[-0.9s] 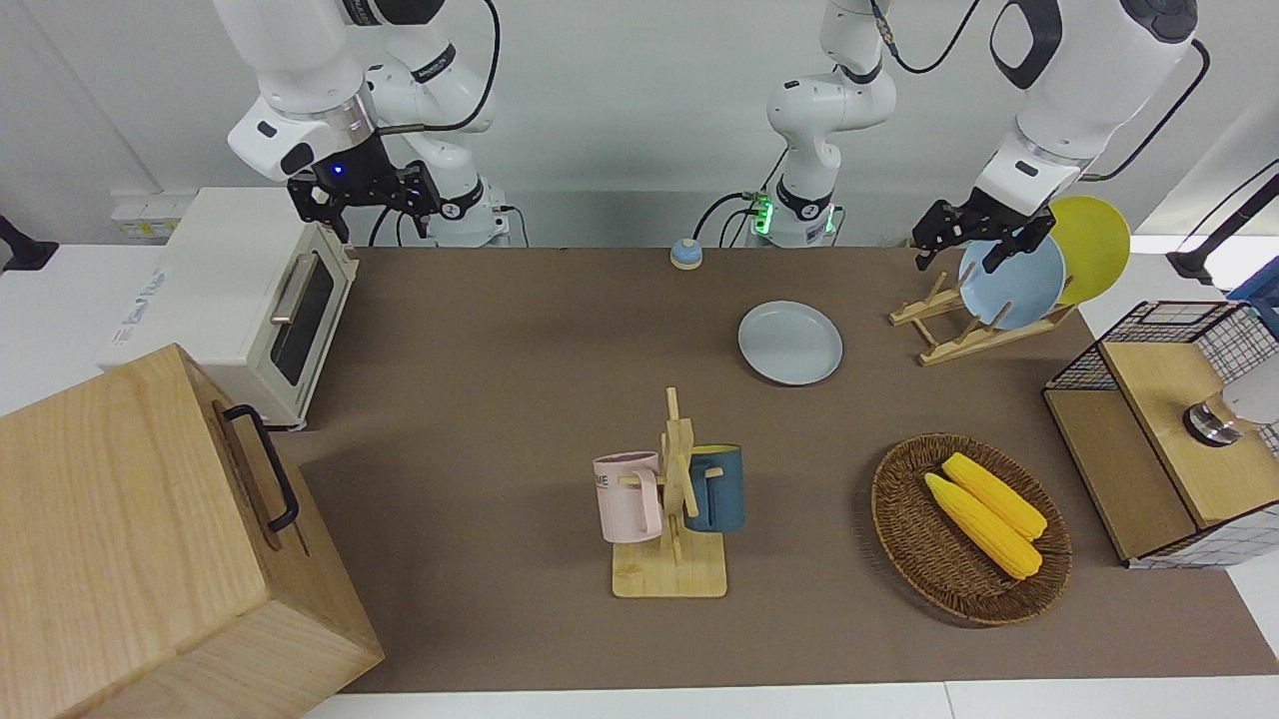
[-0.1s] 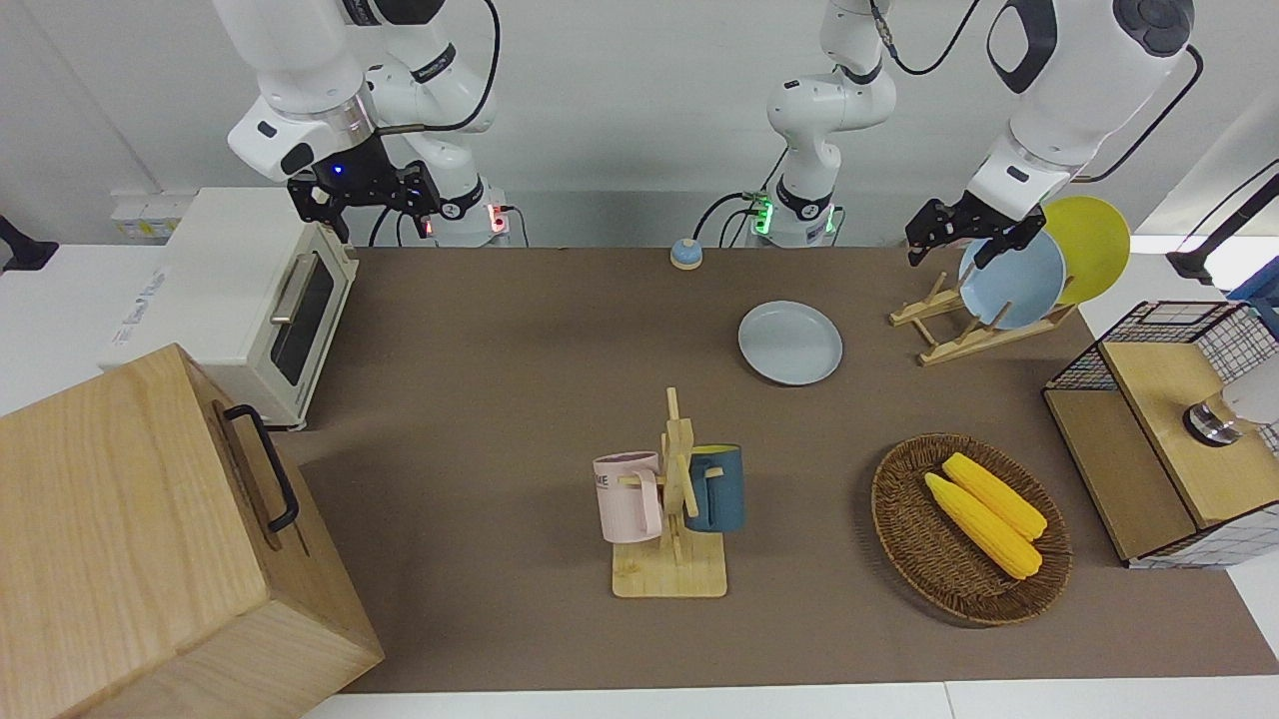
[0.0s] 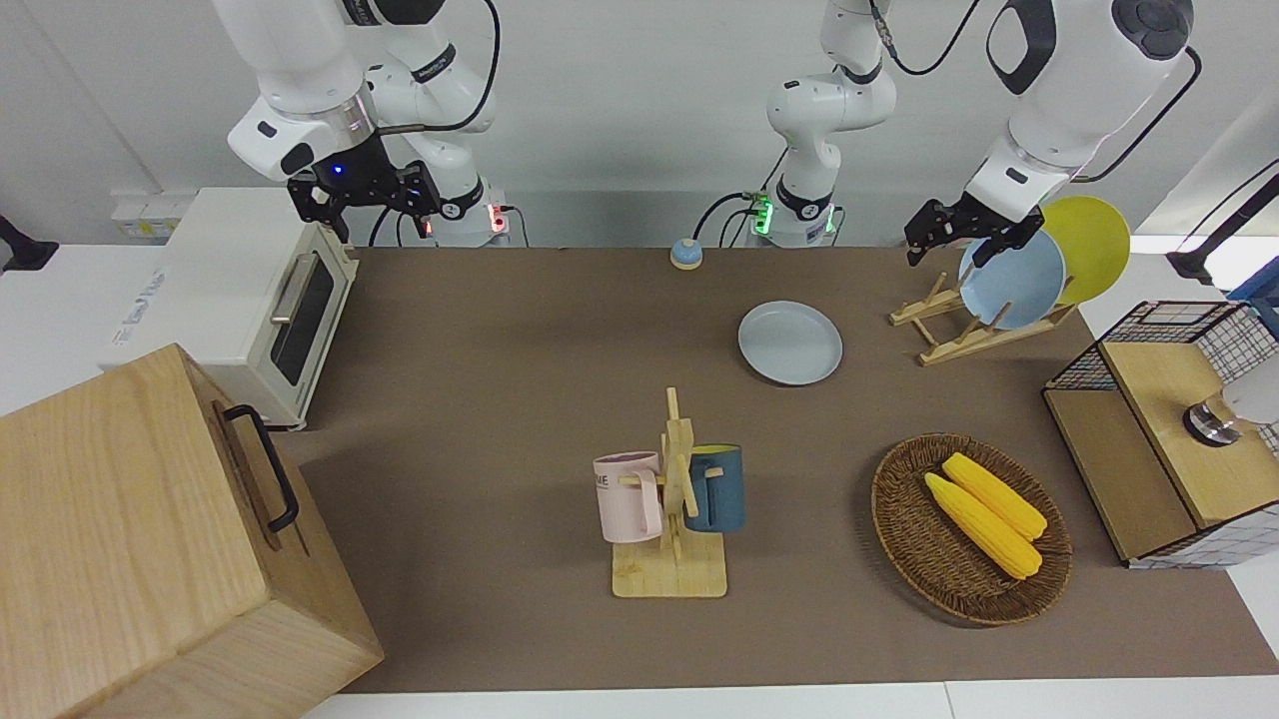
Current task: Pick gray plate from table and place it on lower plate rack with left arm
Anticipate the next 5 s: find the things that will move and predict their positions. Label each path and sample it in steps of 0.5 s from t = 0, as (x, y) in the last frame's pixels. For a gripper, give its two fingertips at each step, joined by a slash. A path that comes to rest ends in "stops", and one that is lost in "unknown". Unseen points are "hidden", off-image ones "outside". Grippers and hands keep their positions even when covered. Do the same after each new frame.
gray plate: (789, 342) (789, 342) (789, 342) (789, 342) (789, 342) (789, 342) (789, 342) (788, 343) (793, 342) (807, 324) (826, 293)
robot's left gripper: (915, 261)/(975, 262) (899, 257)/(957, 257) (877, 292)/(931, 291) (849, 309)/(899, 307) (826, 323)/(873, 321) (816, 333)/(862, 332) (822, 340)/(850, 339) (833, 341)/(835, 341) (836, 340)/(838, 340) (858, 318)/(860, 318) (887, 276)/(889, 276)

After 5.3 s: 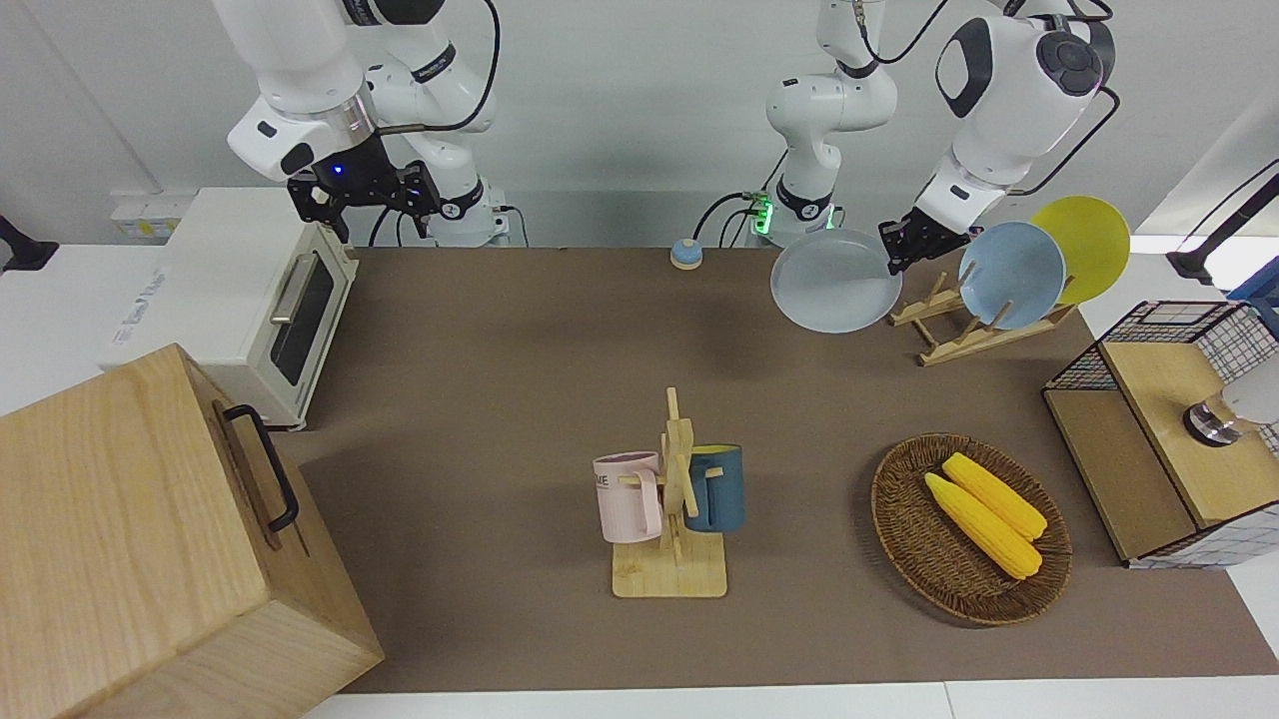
gray plate: (835, 280) (871, 281) (922, 275) (959, 258) (962, 266) (964, 275) (950, 298) stops
robot's left gripper: (894, 270)/(896, 270) (926, 263)/(928, 262) (983, 241)/(985, 240) (1009, 218)/(1011, 217) (1014, 225)/(1016, 223) (1002, 237)/(1004, 236) (988, 267)/(990, 266) (984, 274)/(995, 268) (970, 280)/(1004, 263) (944, 279)/(982, 265) (911, 277)/(950, 267)

